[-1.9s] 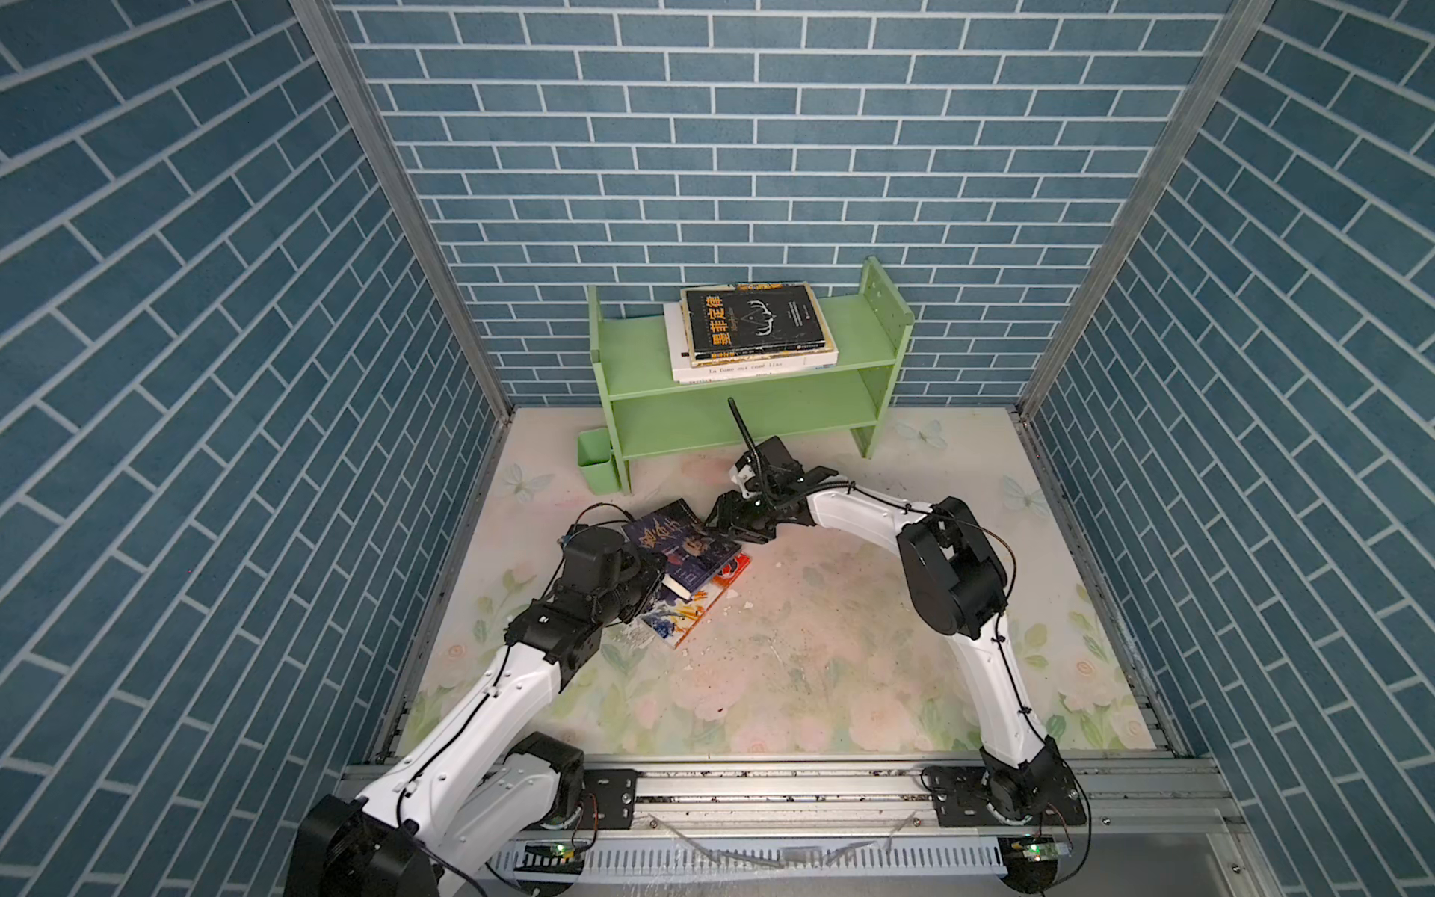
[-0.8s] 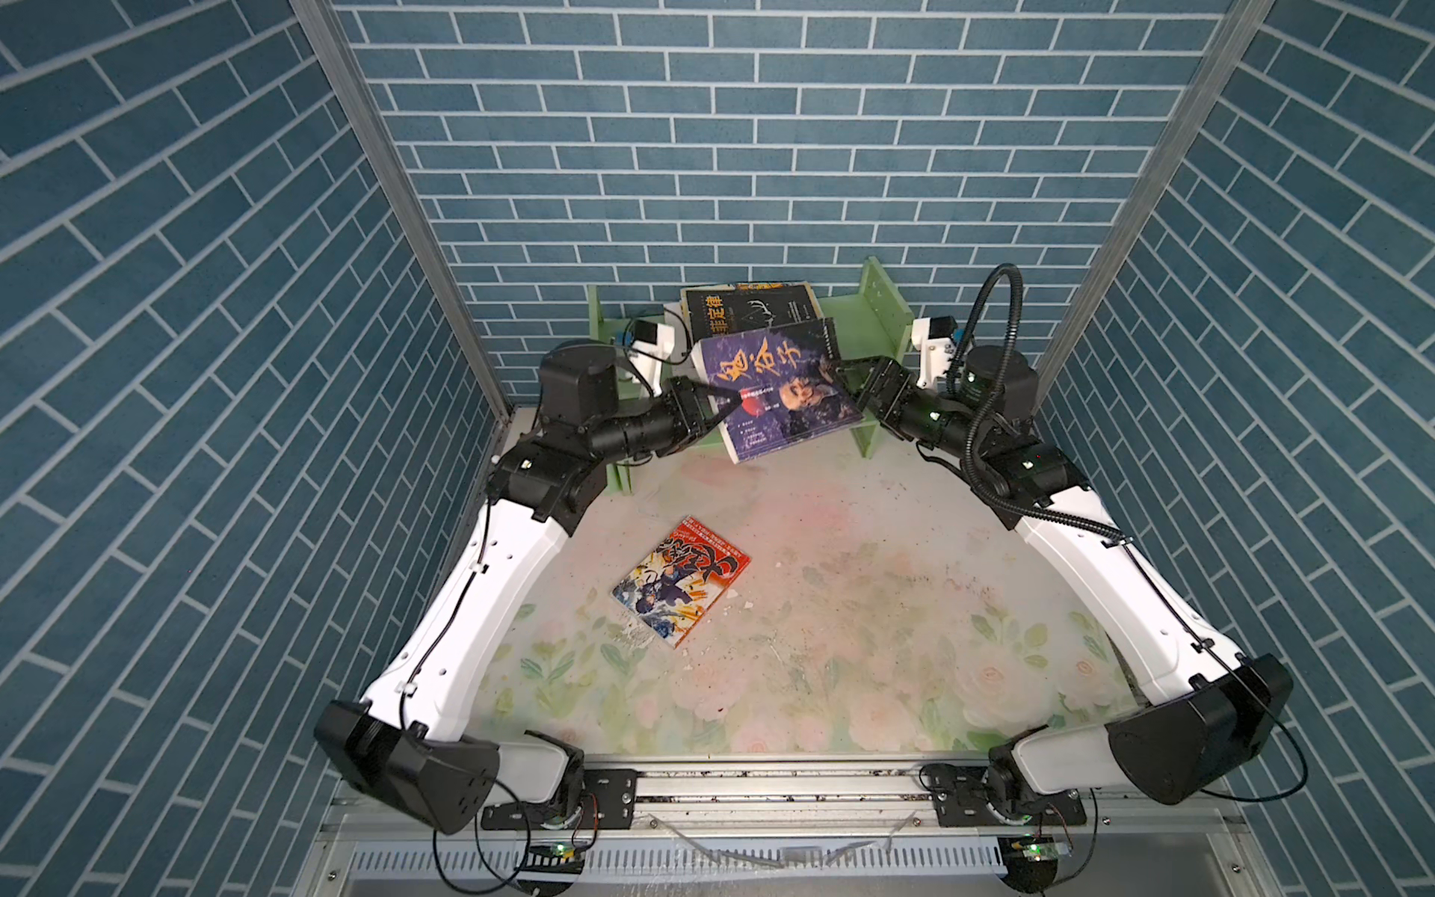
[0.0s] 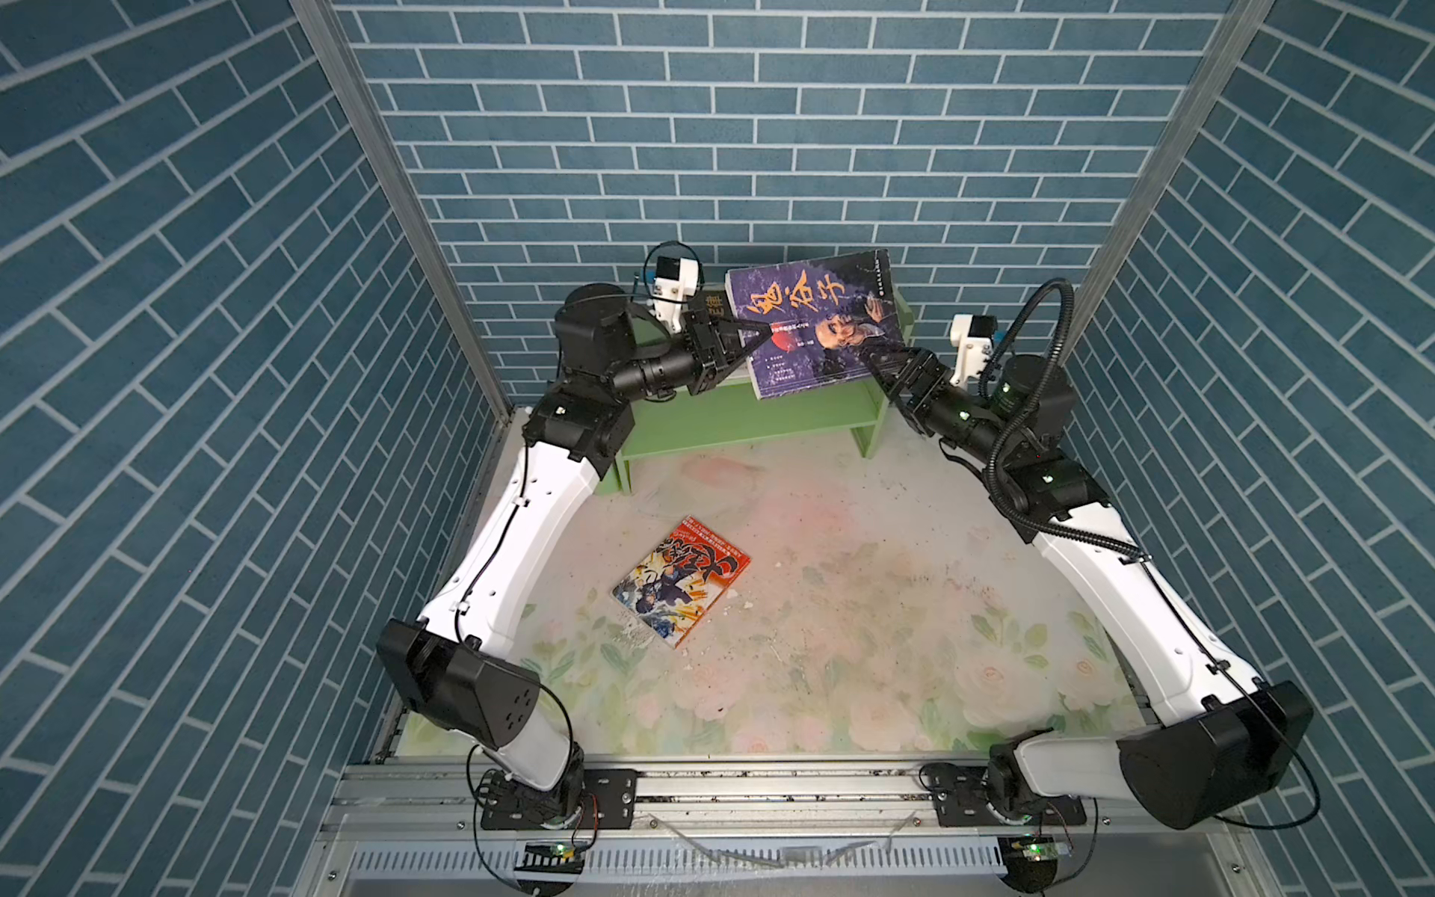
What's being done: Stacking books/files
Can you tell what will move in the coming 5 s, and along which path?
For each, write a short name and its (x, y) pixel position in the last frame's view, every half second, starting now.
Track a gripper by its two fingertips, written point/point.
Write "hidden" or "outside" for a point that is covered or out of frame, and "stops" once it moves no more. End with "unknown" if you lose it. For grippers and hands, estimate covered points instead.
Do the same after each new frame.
dark purple book: (814, 323) (808, 323) (813, 321) (816, 326) (822, 313) (819, 306) (814, 292) (810, 293) (780, 288) (769, 292) (763, 298)
robot's left gripper: (765, 334)/(768, 330) (766, 331)/(768, 327) (761, 337)/(769, 320) (740, 360)/(761, 325) (732, 385)/(755, 348) (770, 370)/(782, 339) (771, 347)/(778, 334) (770, 337)/(774, 332) (747, 320)/(751, 314) (730, 332)/(734, 326) (717, 328)/(721, 322)
robot's right gripper: (864, 352)/(883, 378) (861, 337)/(863, 348) (867, 329)/(867, 334) (864, 331)/(864, 337) (867, 317)/(867, 322) (861, 312)/(861, 317) (857, 302)/(856, 307) (851, 303)/(852, 313) (852, 311)/(863, 339) (861, 323)/(874, 351) (860, 333)/(874, 361)

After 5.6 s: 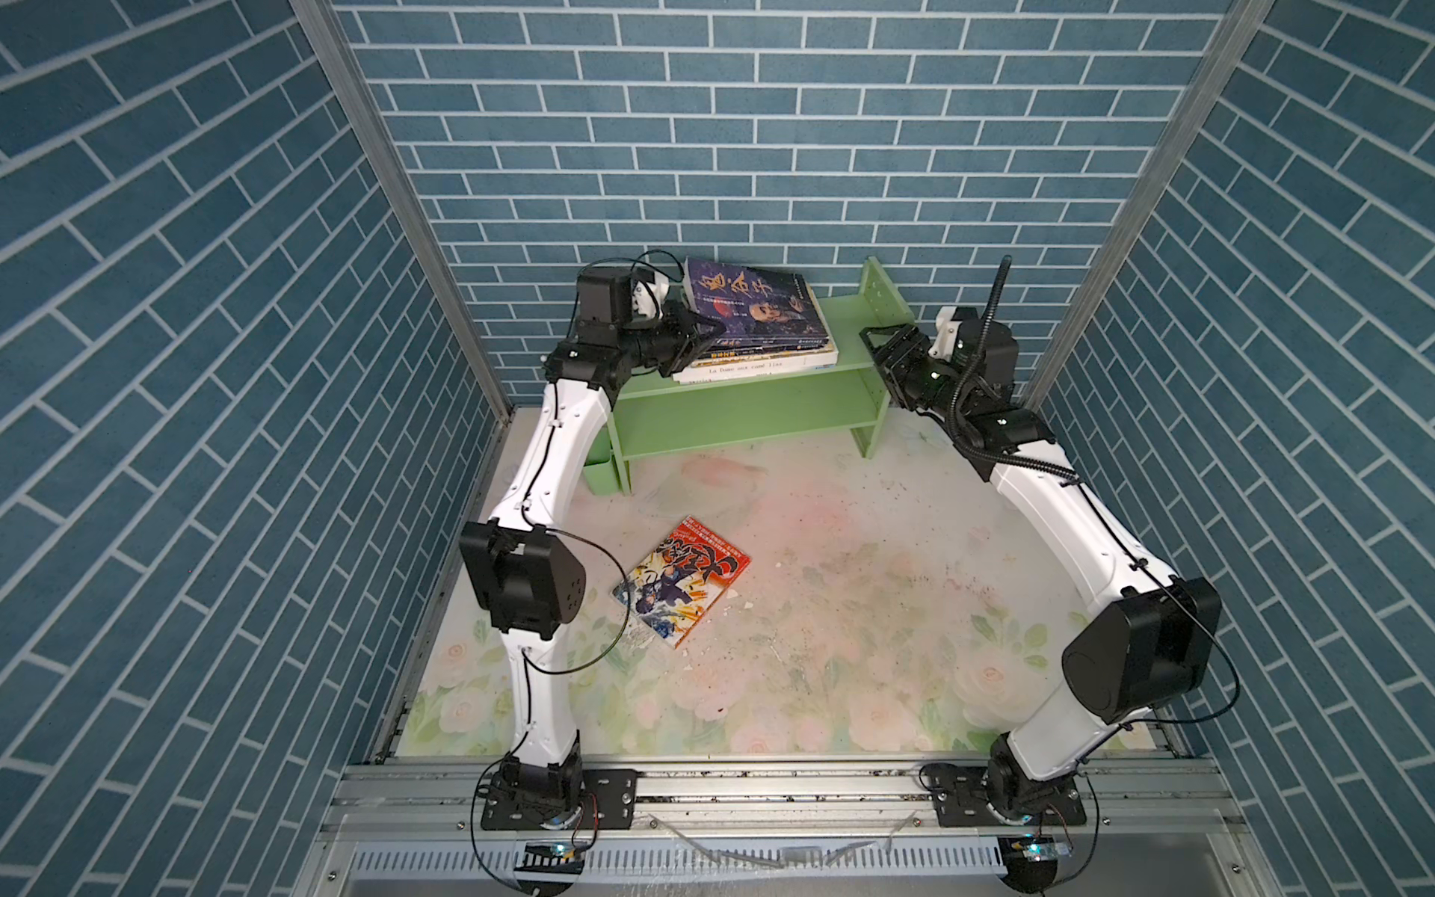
robot's left gripper: (720, 331)/(723, 326) (720, 331)/(724, 325) (719, 329)/(723, 324) (706, 343)/(730, 314) (689, 337)/(724, 306) (682, 341)/(723, 316) (718, 376)/(764, 357) (715, 374)/(763, 357) (714, 369)/(760, 351) (719, 350)/(762, 331) (682, 333)/(733, 318)

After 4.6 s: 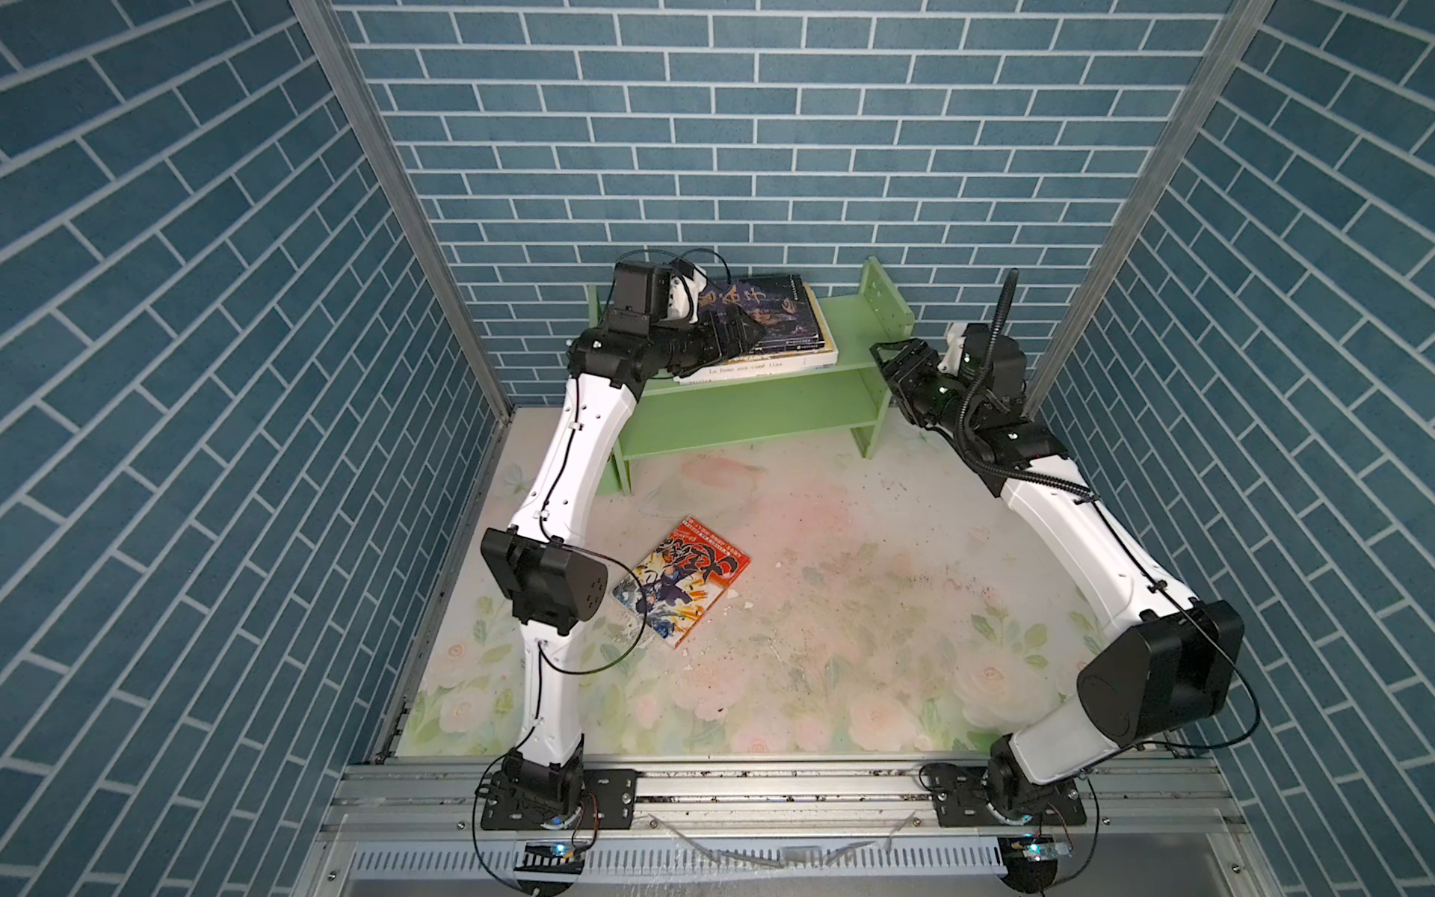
robot's left gripper: (720, 349)/(763, 331) (673, 331)/(724, 315) (675, 346)/(725, 329) (686, 338)/(733, 319) (690, 342)/(737, 322) (694, 339)/(739, 319) (679, 354)/(726, 334) (619, 484)/(667, 452) (614, 633)/(653, 587) (637, 644)/(666, 594) (657, 611)/(682, 566)
robot's right gripper: (874, 347)/(889, 376) (876, 344)/(892, 372) (876, 344)/(893, 372) (876, 350)/(894, 378) (880, 347)/(898, 375) (882, 347)/(900, 375) (885, 349)/(904, 377) (802, 409)/(829, 425) (742, 491)/(773, 502) (726, 530)/(755, 537) (730, 545)/(753, 550)

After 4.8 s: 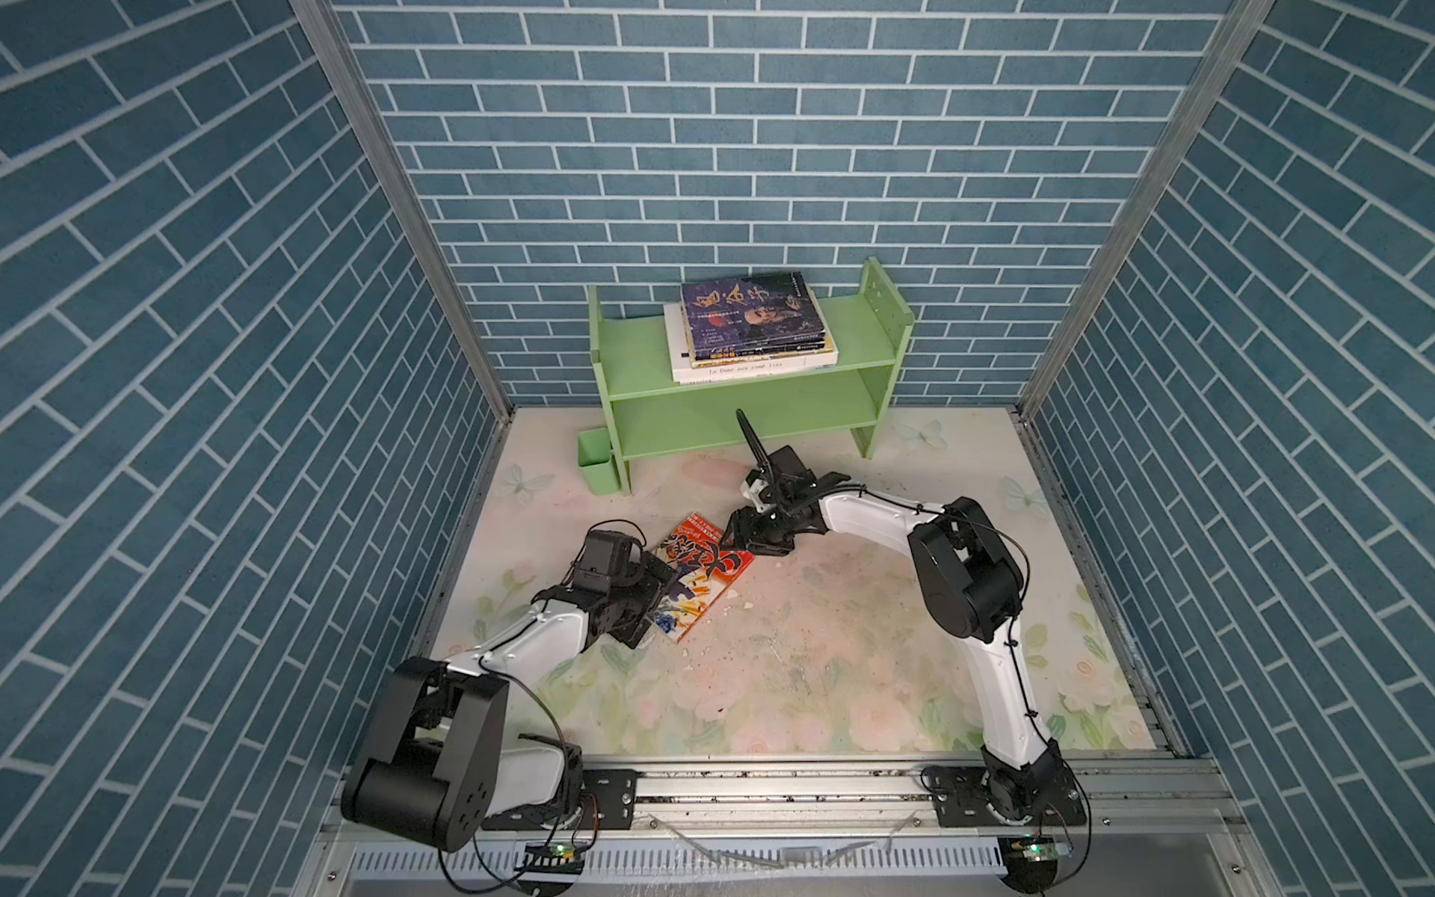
red illustrated comic book: (688, 574) (697, 563) (714, 552) (716, 549) (715, 549) (716, 549) (722, 540) (729, 534) (735, 534) (747, 516) (750, 510)
robot's left gripper: (651, 621)/(677, 574) (657, 603)/(684, 559) (676, 565)/(695, 524) (652, 567)/(680, 526) (643, 571)/(674, 540) (651, 568)/(676, 545) (663, 543)/(678, 530) (680, 527)/(684, 523) (683, 530)/(688, 527) (710, 509)/(714, 505) (734, 503)/(738, 499)
robot's right gripper: (720, 546)/(747, 551) (739, 532)/(753, 535) (730, 492)/(739, 497) (739, 500)/(762, 511) (744, 522)/(768, 530) (742, 523)/(762, 528) (741, 524)/(758, 529) (740, 527)/(756, 532) (748, 521)/(771, 531) (800, 510)/(823, 541) (791, 500)/(799, 536)

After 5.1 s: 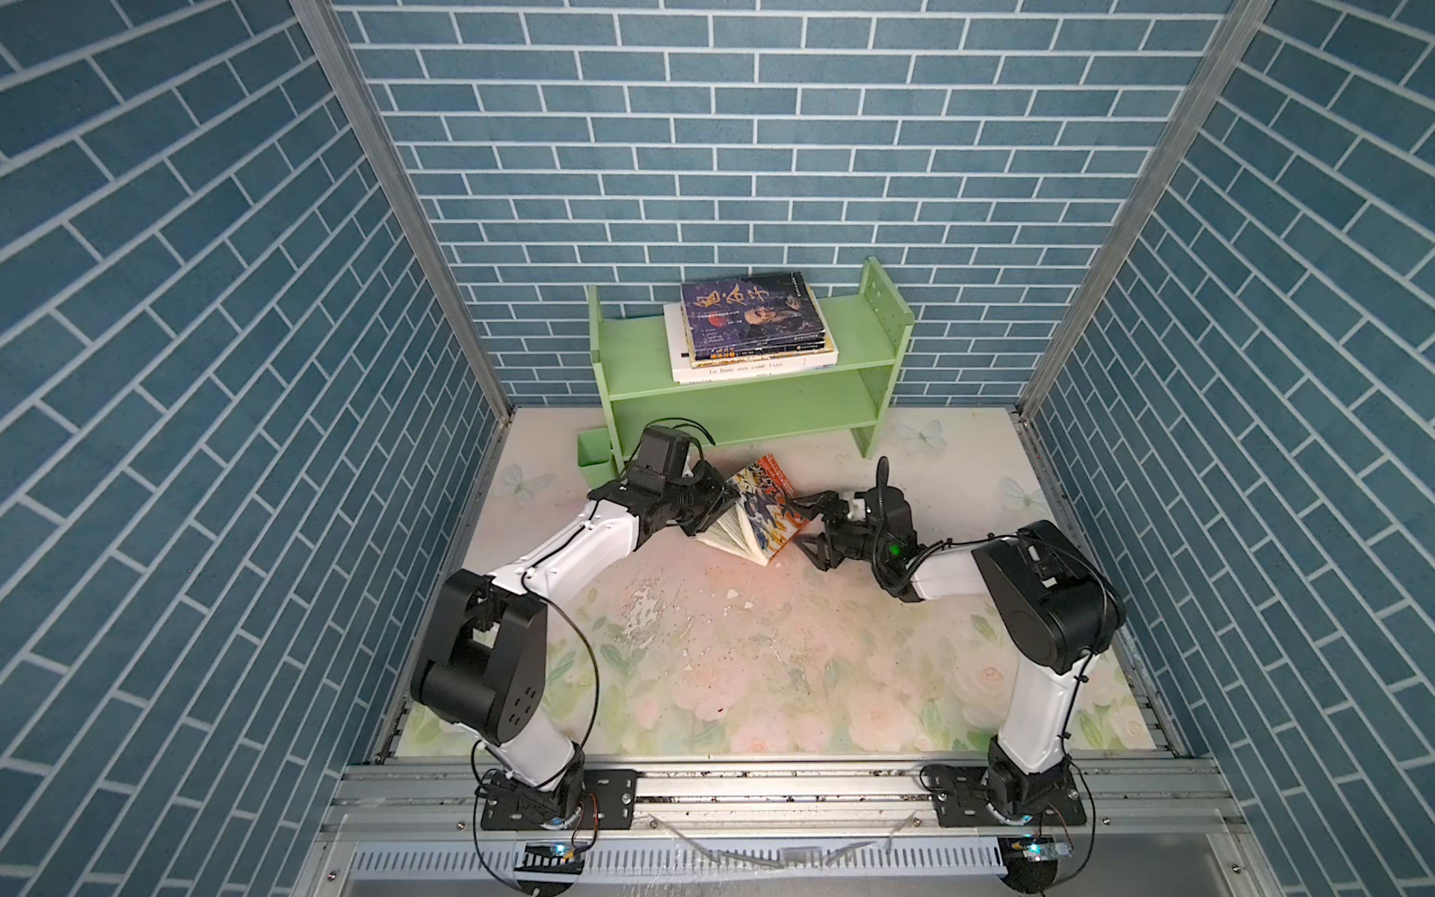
red illustrated comic book: (751, 509) (756, 501) (784, 451) (827, 372) (832, 283) (822, 276) (821, 269) (830, 262) (825, 266) (777, 285) (749, 296)
robot's left gripper: (736, 500)/(739, 495) (744, 488)/(748, 483) (705, 518)/(739, 481) (708, 489)/(742, 451) (768, 372)/(776, 334) (781, 365)/(798, 319) (800, 360)/(813, 310) (812, 335)/(814, 292) (801, 304)/(804, 295) (739, 307)/(743, 300) (720, 315)/(723, 308)
robot's right gripper: (789, 502)/(794, 537) (787, 495)/(787, 522) (800, 488)/(799, 494) (864, 363)/(866, 369) (865, 273)/(868, 279) (849, 265)/(853, 271) (853, 264)/(856, 269) (859, 259)/(861, 264) (869, 268)/(871, 274) (858, 273)/(875, 297) (848, 301)/(869, 324)

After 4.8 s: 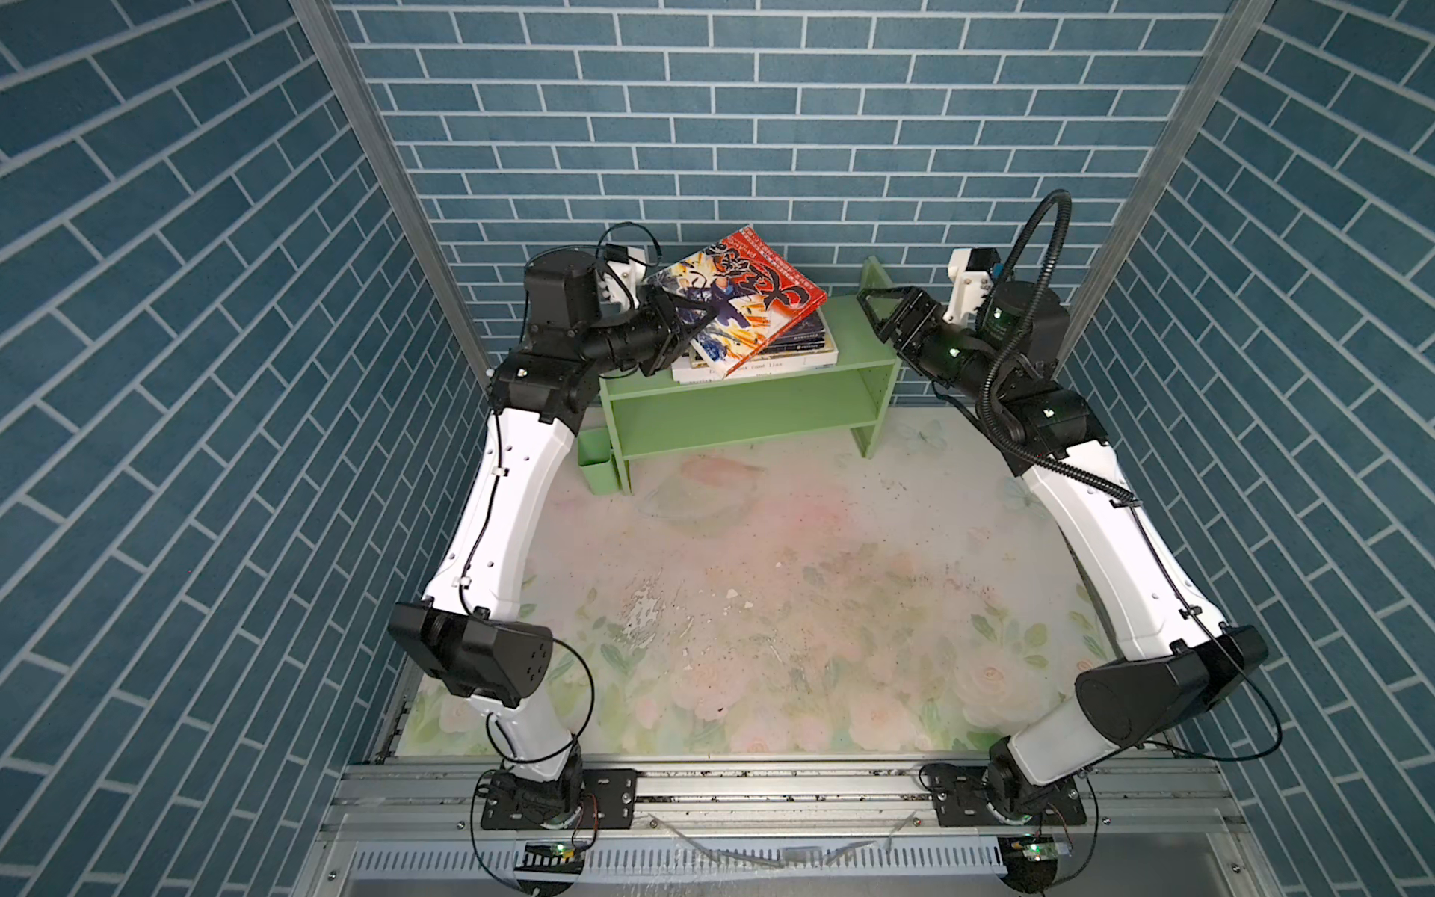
red illustrated comic book: (742, 298) (758, 294) (765, 304) (767, 309) (783, 278) (787, 224) (781, 210) (773, 231) (768, 267) (763, 287) (759, 295)
robot's left gripper: (712, 317)/(717, 311) (724, 309)/(726, 301) (731, 326)/(732, 318) (730, 327)/(732, 310) (720, 314)/(723, 272) (718, 328)/(735, 290) (731, 303)/(742, 265) (739, 265)/(740, 259) (739, 296)/(742, 289) (736, 309)/(739, 303) (732, 313)/(735, 307)
robot's right gripper: (861, 295)/(884, 319) (839, 309)/(854, 335) (830, 292)/(834, 313) (834, 313)/(835, 319) (849, 285)/(848, 291) (868, 219)/(867, 225) (851, 226)/(850, 232) (840, 239)/(839, 244) (828, 275)/(838, 303) (843, 299)/(863, 326) (847, 287)/(866, 310)

